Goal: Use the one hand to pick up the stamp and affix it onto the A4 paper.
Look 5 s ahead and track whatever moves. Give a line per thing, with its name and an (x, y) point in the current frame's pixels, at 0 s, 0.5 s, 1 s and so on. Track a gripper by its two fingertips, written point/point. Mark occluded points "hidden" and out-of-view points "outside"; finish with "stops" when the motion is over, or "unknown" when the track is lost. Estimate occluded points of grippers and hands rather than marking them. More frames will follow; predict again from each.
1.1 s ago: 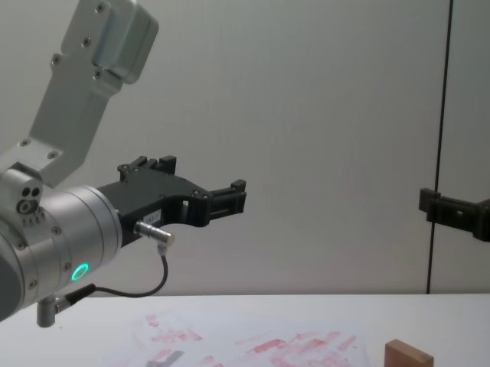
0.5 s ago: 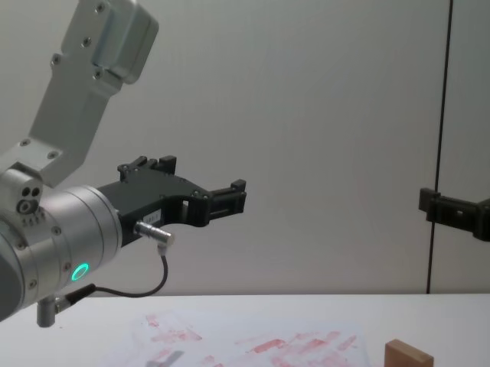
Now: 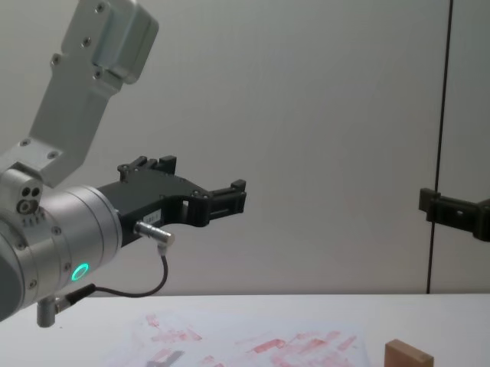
wooden block stamp: (408, 363) (408, 363) (408, 363) (408, 363) (408, 363) (406, 364) (403, 365) (400, 365) (344, 327) (293, 308) (264, 355)
robot's right gripper: (425, 190)/outside (454, 221)/outside (462, 297)/outside (422, 334)/(480, 311) (387, 347)/(441, 321) (366, 354)/(415, 329) (369, 351)/(396, 337) (376, 346)/(387, 340) (342, 294)/(354, 288) (269, 283)/(280, 277) (244, 340)/(256, 333)

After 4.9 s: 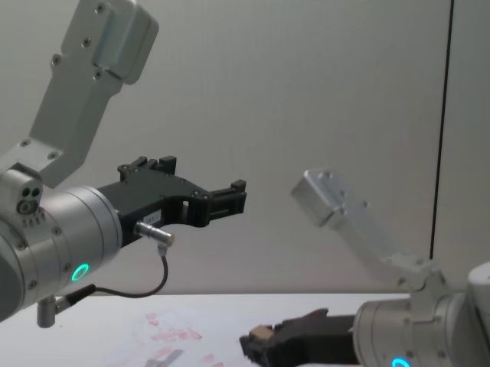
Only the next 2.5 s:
wooden block stamp: (266, 352) (259, 365) (294, 324) (330, 282) (399, 299) (430, 337)
robot's right gripper: (246, 332)/(258, 325) (241, 361)/(252, 353) (242, 324)/(254, 317) (294, 254)/(306, 250) (380, 276)/(392, 272) (406, 319)/(418, 313)

